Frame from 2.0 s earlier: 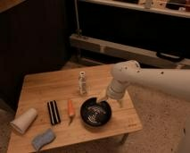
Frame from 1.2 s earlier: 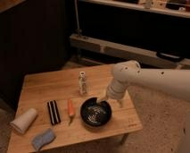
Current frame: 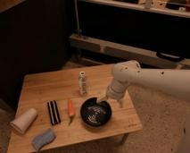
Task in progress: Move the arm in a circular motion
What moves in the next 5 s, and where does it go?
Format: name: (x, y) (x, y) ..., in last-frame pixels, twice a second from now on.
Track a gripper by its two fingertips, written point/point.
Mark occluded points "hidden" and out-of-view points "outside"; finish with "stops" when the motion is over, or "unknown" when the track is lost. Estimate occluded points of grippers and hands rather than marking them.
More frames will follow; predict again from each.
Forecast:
robot's right gripper: (98, 101)/(119, 104) (90, 103)/(112, 104) (69, 106)/(93, 102) (56, 89)/(78, 84) (55, 73)/(76, 68) (65, 68)/(85, 66) (86, 71)/(106, 71) (104, 78)/(125, 80) (121, 97)/(144, 99) (118, 118)/(143, 117) (89, 131)/(114, 121)

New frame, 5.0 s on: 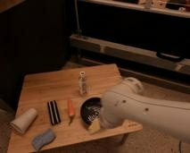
robot's right gripper: (89, 131)/(114, 121) (57, 138)/(81, 119) (41, 131)/(64, 110) (43, 109)/(65, 94) (50, 88)/(70, 78) (69, 76)/(89, 71) (92, 73)/(112, 72) (112, 78)/(133, 79) (122, 90)/(145, 92) (117, 110)/(141, 111) (102, 126)/(127, 121)

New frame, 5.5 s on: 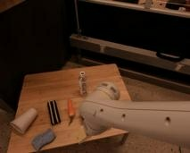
robot's right gripper: (77, 139)/(101, 125) (57, 141)/(81, 121) (48, 129)/(71, 109) (48, 107)/(70, 91) (61, 87)/(82, 78) (84, 77)/(105, 74) (105, 79)/(126, 80) (124, 91)/(148, 94) (123, 115)/(148, 117) (99, 137)/(124, 129) outside/(85, 131)

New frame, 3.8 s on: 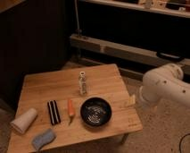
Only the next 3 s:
robot's right gripper: (127, 105)/(152, 108) (110, 129)/(135, 126) (77, 148)/(100, 131) (46, 150)/(68, 125) (41, 124)/(62, 104) (46, 100)/(66, 86) (64, 83)/(83, 76)

